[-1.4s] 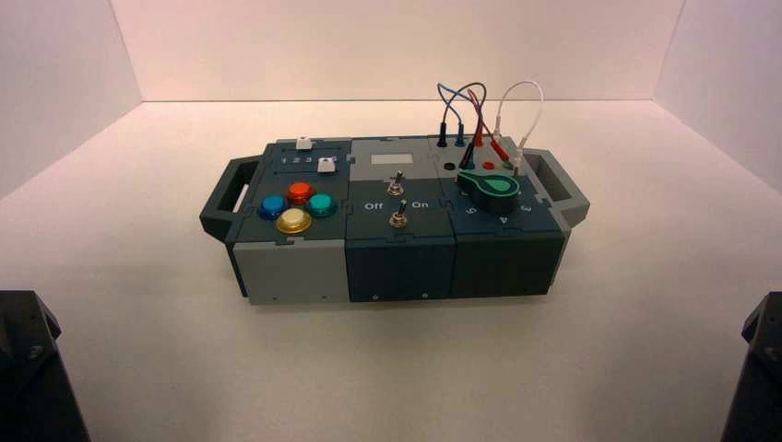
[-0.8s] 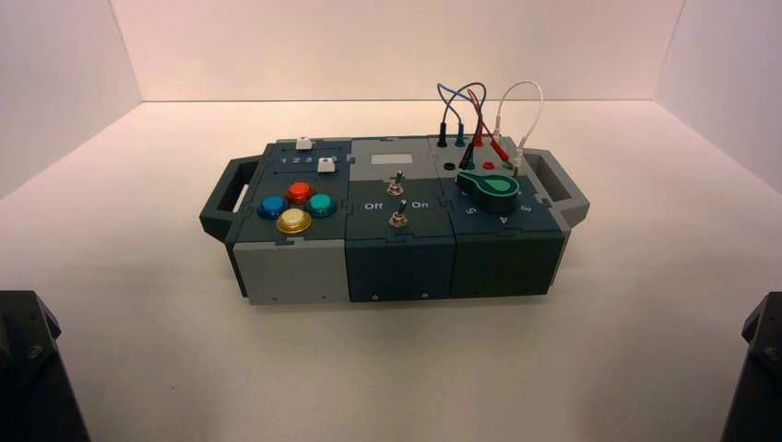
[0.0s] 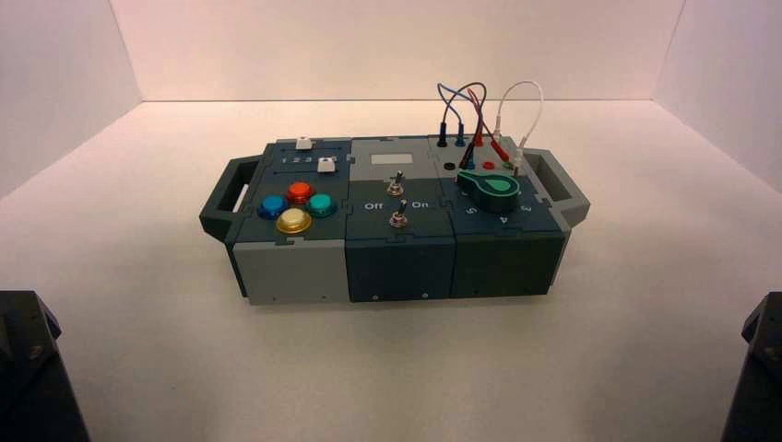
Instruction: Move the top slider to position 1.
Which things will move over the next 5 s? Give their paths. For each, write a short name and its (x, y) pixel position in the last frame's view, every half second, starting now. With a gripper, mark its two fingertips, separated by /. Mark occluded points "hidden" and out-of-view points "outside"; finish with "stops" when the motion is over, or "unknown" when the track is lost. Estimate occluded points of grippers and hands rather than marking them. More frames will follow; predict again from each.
robot's left gripper: outside outside (100, 6)/(100, 6) (101, 6)/(101, 6) (102, 7)/(102, 7) (104, 23)/(104, 23) (104, 30)/(104, 30) stops
robot's right gripper: outside (566, 7)/(566, 7) (467, 36)/(468, 36) (399, 71)/(399, 71) (354, 93)/(355, 93) (330, 113)/(331, 113) (311, 132)/(312, 132) (309, 137)/(310, 137) (315, 138)/(316, 138) (315, 132)/(316, 132) (311, 132)/(311, 132)

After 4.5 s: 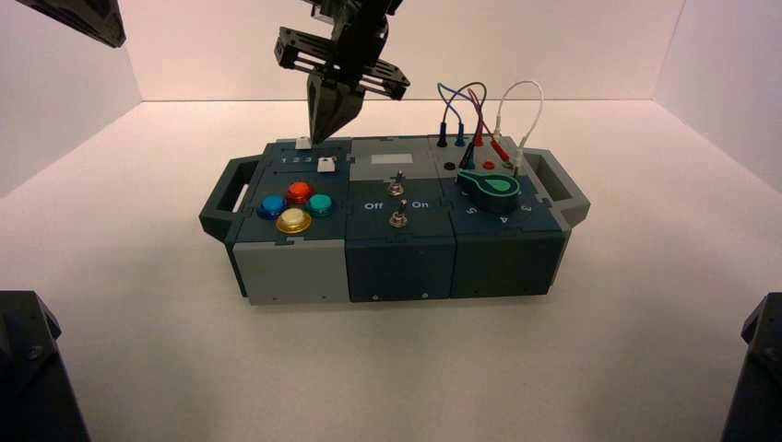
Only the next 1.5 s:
robot's right gripper: (315, 132)/(316, 132) (311, 132)/(311, 132) (304, 132)/(304, 132) (295, 134)/(295, 134)

